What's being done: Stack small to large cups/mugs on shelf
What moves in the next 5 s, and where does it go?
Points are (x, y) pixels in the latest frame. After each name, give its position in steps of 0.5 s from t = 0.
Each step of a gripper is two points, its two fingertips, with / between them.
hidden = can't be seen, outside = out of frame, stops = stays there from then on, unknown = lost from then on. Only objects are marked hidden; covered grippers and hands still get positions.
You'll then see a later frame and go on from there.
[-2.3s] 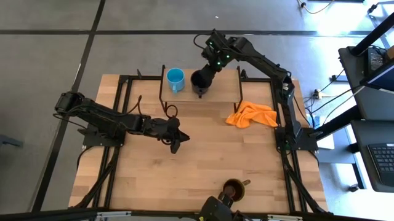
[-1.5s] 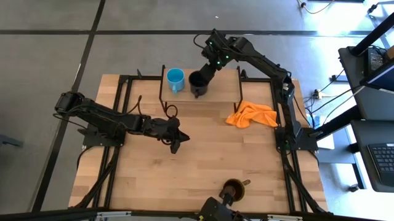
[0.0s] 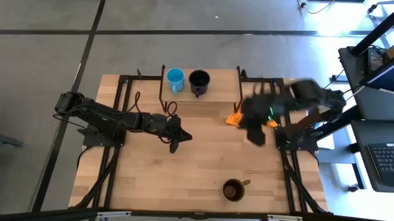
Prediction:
olive green mug: (234, 190) (234, 190) (234, 190) (234, 190) (234, 190) (229, 183) (218, 161) (211, 147) (209, 142) (207, 136) (206, 135)
robot's left gripper: (192, 137)/(192, 138) (192, 139)/(192, 140) (190, 140)/(190, 141) (190, 140)/(190, 141) (189, 141)/(189, 142) (188, 143)/(188, 145) (188, 144)/(188, 145) (188, 144)/(188, 145) (187, 146)/(187, 147) (187, 148)/(187, 149) (192, 150)/(193, 152)
robot's right gripper: (238, 129)/(238, 126) (242, 173)/(243, 171) (246, 182)/(246, 178) (244, 184)/(246, 177) (240, 187)/(242, 179) (232, 180)/(234, 176) (223, 161)/(224, 160) (216, 136)/(218, 136) (211, 136)/(214, 135) (210, 134)/(215, 133) (213, 130)/(219, 128)

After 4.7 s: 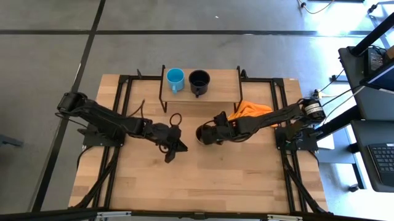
robot's left gripper: (187, 149)/(187, 150) (195, 143)/(195, 144) (196, 136)/(197, 137) (197, 131)/(197, 132) (197, 129)/(197, 130) (196, 138)/(196, 139) (198, 132)/(198, 133) (198, 131)/(198, 132) stops
robot's right gripper: (210, 135)/(215, 133) (219, 129)/(224, 128) (219, 142)/(225, 139) (209, 147)/(214, 145) (207, 149)/(212, 146) (212, 142)/(216, 140) (221, 143)/(221, 143) (219, 145)/(219, 145) stops

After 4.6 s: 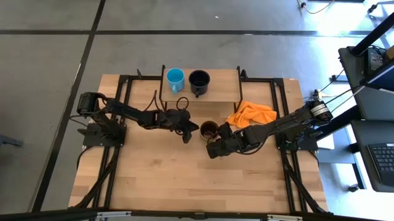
robot's left gripper: (198, 127)/(199, 128) (196, 131)/(197, 133) (198, 130)/(198, 131) (198, 130)/(199, 131) (198, 130)/(199, 131) (197, 134)/(197, 135) (197, 137)/(198, 139) stops
robot's right gripper: (215, 144)/(215, 144) (219, 146)/(219, 146) (217, 147)/(217, 147) (214, 148)/(214, 148) (212, 148)/(213, 148) (216, 147)/(217, 146) (222, 135)/(228, 133) (218, 129)/(225, 126) (215, 132)/(221, 129) (217, 130)/(219, 129) (218, 128)/(219, 127)

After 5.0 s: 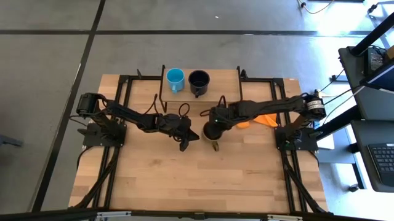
olive green mug: (212, 133) (221, 116) (224, 98) (227, 80) (224, 83) stops
robot's left gripper: (199, 137)/(199, 139) (199, 137)/(199, 139) (198, 139)/(199, 140) (197, 141)/(197, 142) (196, 142)/(196, 144) (196, 141)/(196, 143) (196, 141)/(196, 143) (196, 141)/(197, 142) (204, 127)/(203, 128) (181, 103)/(180, 104) (154, 96)/(154, 97)
robot's right gripper: (218, 128)/(219, 127) (230, 110)/(231, 109) (239, 82)/(241, 81) (235, 74)/(237, 74) (232, 77)/(233, 77) (232, 79)/(234, 79) (230, 80)/(234, 79) (228, 67)/(232, 66) (236, 87)/(236, 83) (234, 133)/(233, 127) (241, 136)/(238, 130)

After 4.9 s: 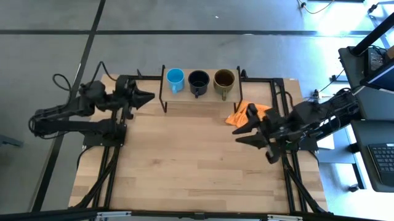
robot's left gripper: (155, 94)/(155, 95) (149, 106)/(149, 107) (138, 109)/(138, 110) (145, 113)/(144, 114) (146, 113)/(145, 115) (146, 114)/(146, 115) (147, 113)/(146, 114) stops
robot's right gripper: (235, 140)/(233, 134) (253, 131)/(250, 125) (252, 132)/(249, 127) (251, 133)/(248, 128) (247, 136)/(244, 131) (253, 132)/(250, 127) (266, 120)/(264, 116) (270, 118)/(267, 114) (272, 118)/(269, 114) (267, 121)/(265, 117) (269, 119)/(266, 115)

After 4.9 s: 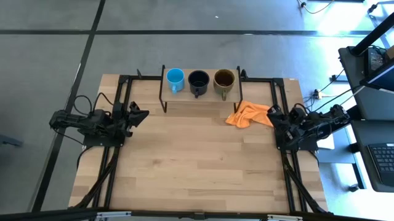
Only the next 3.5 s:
robot's left gripper: (149, 112)/(149, 113) (152, 114)/(152, 116) (155, 119)/(155, 120) stops
robot's right gripper: (270, 119)/(268, 115) (254, 119)/(254, 115) (248, 124)/(249, 120) stops

